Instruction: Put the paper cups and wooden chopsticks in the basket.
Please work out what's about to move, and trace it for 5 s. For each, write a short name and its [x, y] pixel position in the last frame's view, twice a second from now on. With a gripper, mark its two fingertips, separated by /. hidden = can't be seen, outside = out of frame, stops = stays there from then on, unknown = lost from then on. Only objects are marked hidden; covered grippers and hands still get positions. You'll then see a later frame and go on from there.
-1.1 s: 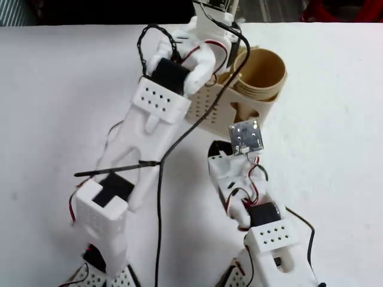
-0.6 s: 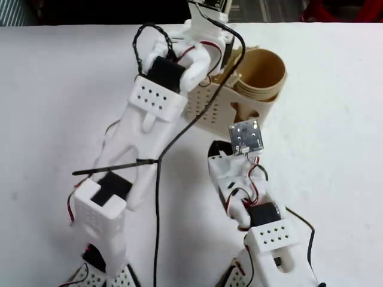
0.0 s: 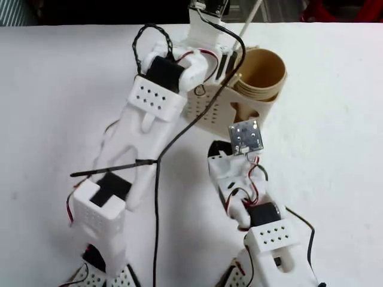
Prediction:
left gripper: [212, 53]/[230, 56] [184, 49]/[195, 50] [153, 63]/[160, 64] [119, 105]/[125, 106] [103, 126]/[107, 127] [104, 134]/[107, 135] [107, 151]/[110, 152] [108, 168]/[112, 169] [110, 184]/[114, 185] [111, 188]/[114, 189] [111, 188]/[114, 189]
right gripper: [214, 142]/[218, 141] [214, 142]/[218, 141] [214, 142]/[218, 141] [214, 142]/[218, 141] [214, 142]/[218, 141] [218, 140]/[222, 139] [225, 137]/[229, 137] [228, 156]/[232, 155] [232, 191]/[236, 190] [234, 199]/[238, 198] [234, 199]/[238, 198]

